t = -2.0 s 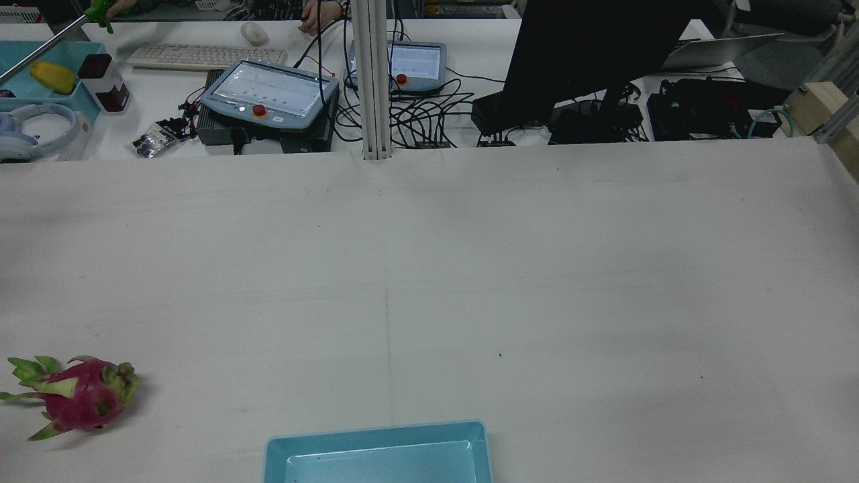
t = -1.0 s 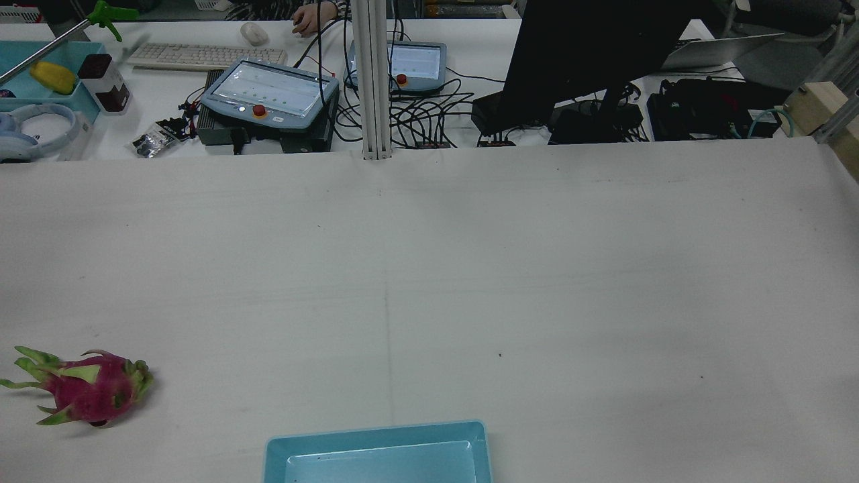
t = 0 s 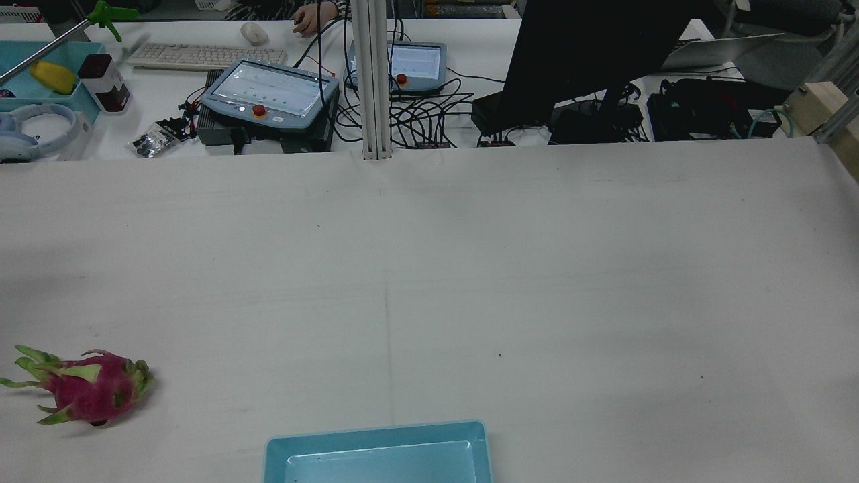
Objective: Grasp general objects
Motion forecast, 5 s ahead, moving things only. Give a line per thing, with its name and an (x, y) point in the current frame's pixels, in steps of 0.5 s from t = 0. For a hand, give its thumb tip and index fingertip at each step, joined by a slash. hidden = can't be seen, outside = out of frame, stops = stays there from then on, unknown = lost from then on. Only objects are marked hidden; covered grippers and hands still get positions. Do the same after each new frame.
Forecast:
five-fingered robot hand: outside outside outside outside outside outside outside (1, 380)/(70, 317) (15, 388)/(86, 324) (38, 402)/(114, 337) (61, 417)/(143, 350)

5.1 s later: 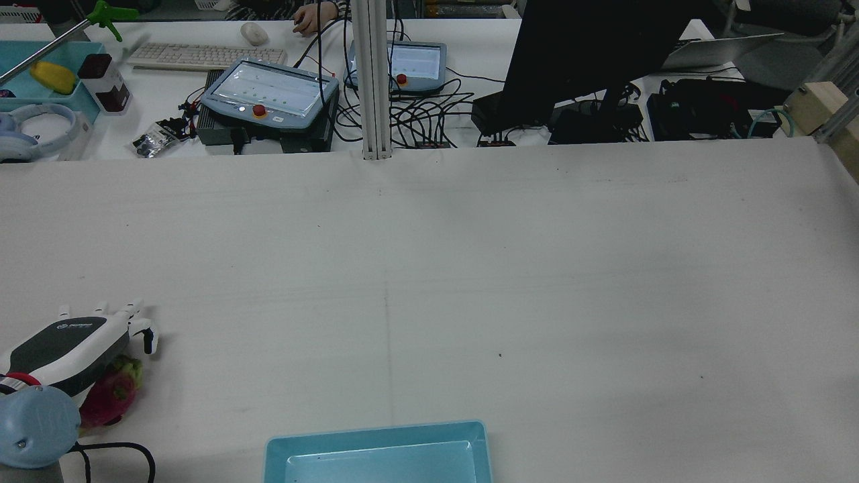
pink dragon fruit: (93, 389) (92, 392) (91, 394) (89, 396) (86, 398) (85, 410) (115, 404) (150, 395) (222, 367) (262, 346) (299, 400)
five-fingered robot hand: (66, 420)/(149, 353) (70, 430)/(153, 360) (70, 433)/(146, 363) (70, 437)/(140, 366) (68, 441)/(136, 363) (64, 457)/(133, 376) (97, 452)/(161, 365) (135, 443)/(195, 349) (184, 419)/(273, 320) (189, 386)/(319, 322) (229, 424)/(359, 388)

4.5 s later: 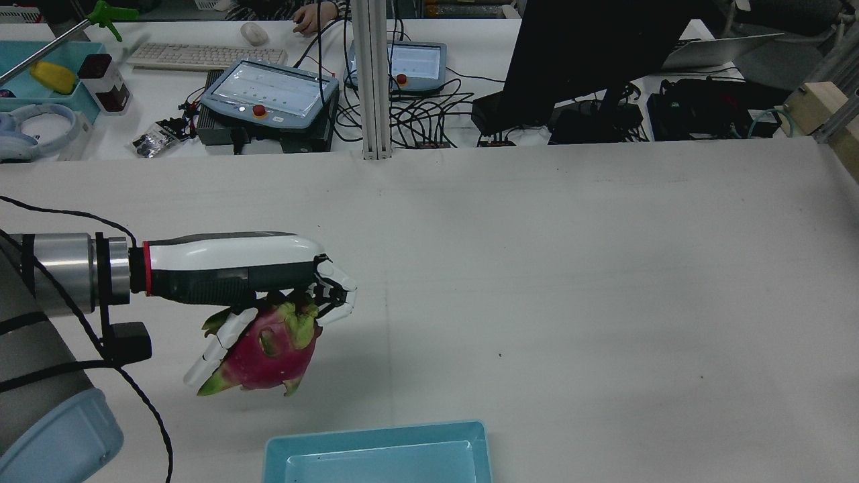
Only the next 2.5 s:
pink dragon fruit: (264, 345) (301, 403) (337, 462) (346, 479) (346, 472) (346, 470)
five-fingered robot hand: (189, 384)/(321, 322) (231, 426)/(361, 391) (272, 469)/(402, 461) (273, 482)/(415, 479) (219, 416)/(344, 394) (123, 266)/(217, 215)

